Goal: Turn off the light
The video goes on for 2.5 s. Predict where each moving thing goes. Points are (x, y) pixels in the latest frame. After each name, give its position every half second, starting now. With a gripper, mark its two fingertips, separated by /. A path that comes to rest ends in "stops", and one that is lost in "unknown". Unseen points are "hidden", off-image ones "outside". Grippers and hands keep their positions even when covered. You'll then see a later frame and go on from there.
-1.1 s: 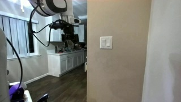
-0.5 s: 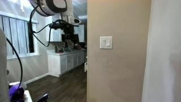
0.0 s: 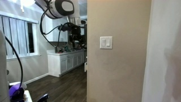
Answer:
black gripper: (74, 47)/(83, 47) (84, 46)/(89, 46) (95, 46)/(96, 45) (99, 42)/(100, 41) (101, 41)/(102, 41) (102, 42)/(103, 41)

